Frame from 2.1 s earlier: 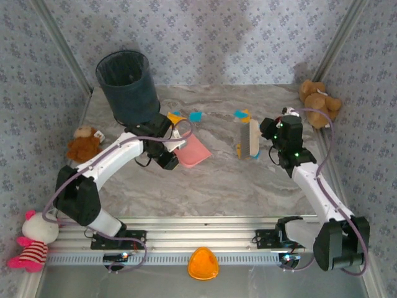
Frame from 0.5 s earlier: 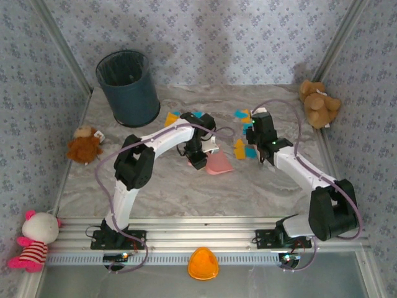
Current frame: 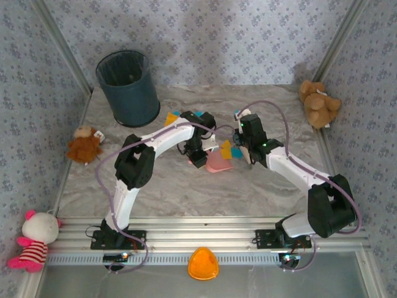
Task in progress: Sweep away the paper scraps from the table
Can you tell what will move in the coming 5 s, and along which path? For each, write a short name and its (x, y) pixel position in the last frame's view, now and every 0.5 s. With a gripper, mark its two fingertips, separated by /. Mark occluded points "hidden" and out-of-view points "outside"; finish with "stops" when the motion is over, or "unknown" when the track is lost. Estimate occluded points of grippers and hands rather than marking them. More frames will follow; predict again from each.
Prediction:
wooden hand brush: (246, 148) (234, 150) (243, 148) (262, 146) (272, 138) (263, 131) (255, 134) (252, 140) (249, 146) (240, 144) (231, 143)
orange paper scrap: (226, 150) (215, 152) (213, 155) (210, 155) stops
blue paper scrap: (236, 152) (225, 155) (221, 157) (218, 156) (217, 155) (216, 155) (216, 155) (216, 155) (216, 155) (215, 156) (214, 158)
large blue paper scrap: hidden hidden (251, 129) (251, 129) (251, 129) (249, 130) (242, 135) (232, 142) (221, 150) (220, 151) (219, 152)
robot's right gripper: (237, 131)/(242, 129) (228, 132)/(233, 131) (237, 130)/(242, 129) (265, 125)/(270, 126) (278, 121)/(284, 122) (262, 110)/(267, 110) (240, 121)/(245, 119) (233, 130)/(238, 128) (246, 125)/(251, 125) (234, 121)/(239, 121) (226, 123)/(231, 122)

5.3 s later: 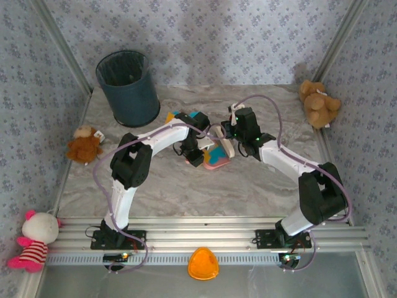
pink dustpan: (210, 155) (210, 155) (209, 154) (210, 145) (203, 123) (188, 104) (169, 85) (151, 67) (142, 61) (137, 53) (135, 52)
wooden hand brush: (225, 142) (229, 145) (238, 147) (250, 151) (254, 154) (254, 155) (253, 155) (253, 155) (253, 156) stops
orange paper scrap: (208, 153) (208, 153) (207, 153) (206, 145) (198, 125) (183, 106) (164, 87) (146, 71) (139, 67) hidden hidden
blue paper scrap: (213, 159) (213, 161) (212, 160) (212, 151) (205, 129) (191, 108) (173, 87) (155, 68) (145, 62) (136, 52) hidden
large blue paper scrap: (218, 153) (217, 155) (216, 156) (217, 145) (209, 121) (193, 98) (173, 78) (152, 61) (139, 59) (130, 55) hidden
robot's left gripper: (194, 162)/(196, 165) (193, 163)/(196, 166) (193, 164)/(196, 167) (193, 156)/(196, 159) (188, 140)/(191, 143) (175, 121)/(179, 122) (162, 104)/(166, 104) (149, 89)/(153, 87) (144, 83)/(147, 80) (140, 74)/(142, 71) (140, 70)/(140, 65)
robot's right gripper: (223, 124)/(228, 123) (226, 125)/(231, 125) (240, 126)/(245, 127) (255, 132)/(261, 133) (258, 135)/(263, 136) (258, 135)/(263, 136) (258, 135)/(263, 136) stops

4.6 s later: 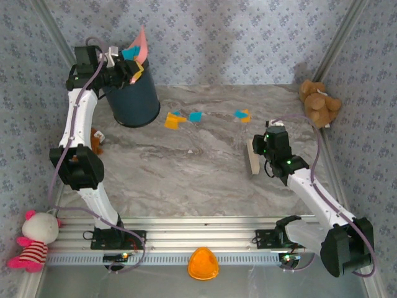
pink dustpan: (136, 52) (134, 53) (133, 54) (131, 54) (129, 53) (130, 53) (132, 50) (140, 62) (155, 91) (160, 107) (158, 111)
wooden hand brush: (253, 158) (253, 159) (253, 160) (253, 160) (253, 160) (253, 160) (252, 160) (248, 160) (240, 159) (223, 149) (203, 132)
robot's left gripper: (141, 73)/(142, 69) (140, 70)/(140, 66) (138, 70)/(138, 66) (139, 68)/(138, 64) (137, 65)/(135, 60) (138, 66)/(136, 61) (137, 66)/(137, 62) (143, 82)/(146, 79) (148, 113)/(153, 112) (153, 130)/(158, 131) (148, 132)/(152, 134)
robot's right gripper: (257, 138)/(263, 139) (257, 139)/(263, 140) (258, 139)/(263, 140) (258, 140)/(263, 141) (258, 140)/(263, 141) (258, 140)/(264, 141) (257, 140)/(263, 141) (255, 140)/(260, 141) (247, 140)/(252, 141) (231, 132)/(235, 132) (210, 110)/(214, 111)

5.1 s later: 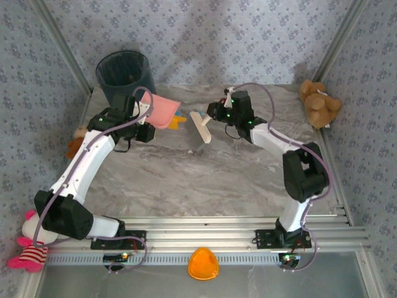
wooden hand brush: (198, 129) (182, 119) (179, 117) (182, 118) (190, 120) (209, 124) (220, 128) (228, 118) (250, 114) (272, 110) (258, 108)
large orange paper scrap: (174, 121) (174, 121) hidden hidden (183, 123) (202, 127) (214, 132) stops
blue paper scrap: (195, 116) (195, 116) (195, 116) (196, 116) (200, 117) (217, 120) (225, 122) hidden hidden (225, 123) (225, 123)
robot's right gripper: (208, 108)/(212, 109) (192, 98)/(195, 100) (189, 97)/(191, 99) (189, 98)/(192, 100) (203, 104)/(206, 107) (225, 109)/(228, 112) (235, 113)/(238, 116) (242, 101)/(246, 104) (268, 101)/(272, 104) (280, 89)/(285, 90) (263, 91)/(268, 91)

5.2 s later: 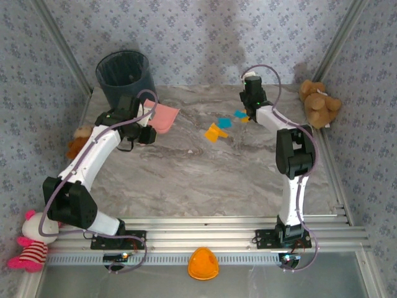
pink dustpan: (159, 117) (160, 118) (160, 119) (163, 123) (170, 131) (177, 143) (185, 155) (187, 155) (191, 153) (194, 151) (194, 151)
wooden hand brush: (251, 107) (235, 116) (223, 125) (224, 130) (228, 128) (231, 127) (233, 127) (228, 129) (223, 131) (218, 134) (214, 137)
large orange paper scrap: (215, 132) (215, 132) (212, 134) (209, 137) (208, 137) (208, 137) (208, 137) (208, 137) (207, 138) (204, 141) (199, 147)
blue paper scrap: (225, 123) (223, 124) (219, 126) (214, 128) (214, 129) (214, 129) (214, 129) (214, 129) (211, 130) (207, 134) (201, 140)
orange paper scrap: (245, 116) hidden hidden hidden (221, 134) (221, 134) (221, 134) (221, 134) (217, 136) (212, 140) (207, 145)
robot's left gripper: (148, 136)/(153, 137) (148, 137)/(153, 138) (149, 138)/(154, 139) (150, 138)/(155, 140) (158, 149)/(163, 151) (167, 159)/(171, 161) (169, 162)/(173, 165) (172, 162)/(176, 164) (176, 160)/(180, 162) stops
robot's right gripper: (251, 91)/(256, 89) (230, 98)/(234, 96) (215, 113)/(219, 110) (213, 116)/(217, 113) (227, 108)/(232, 106) (228, 105)/(233, 103) (222, 108)/(227, 106) (216, 112)/(220, 109) (208, 116)/(212, 114) (204, 120)/(208, 117) (199, 125)/(203, 122)

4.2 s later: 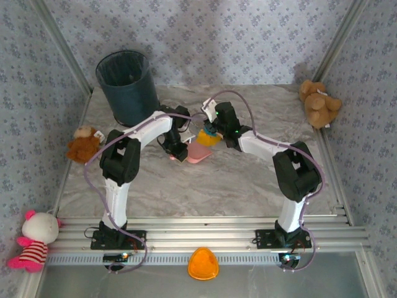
pink dustpan: (194, 151) (194, 151) (194, 150) (194, 150) (194, 150) (194, 150) (194, 150) (194, 150) (195, 151) (195, 150) (196, 138)
wooden hand brush: (220, 132) (216, 136) (212, 139) (216, 137) (211, 134) (205, 136) (203, 137) (205, 138) (214, 137) (224, 140) (235, 147)
large orange paper scrap: (207, 138) (202, 144) (197, 149) (197, 149) (197, 149) (197, 149) (196, 150) (196, 150) (196, 151) (197, 150) (195, 139)
blue paper scrap: (210, 131) (204, 137) (198, 142) (198, 143) (198, 143) (198, 144) (197, 144) (196, 145) (197, 146) (197, 146) (197, 133)
orange paper scrap: (215, 138) (210, 143) (204, 148) (204, 148) (204, 148) (204, 149) (203, 149) (202, 150) (202, 151) (203, 150) (203, 137)
robot's right gripper: (206, 117)/(210, 114) (201, 121)/(205, 118) (199, 127)/(203, 124) (204, 120)/(209, 117) (201, 115)/(206, 112) (199, 119)/(204, 117) (197, 121)/(201, 118) (198, 121)/(202, 119) (207, 118)/(211, 116) (219, 122)/(224, 121) (233, 127)/(238, 126)

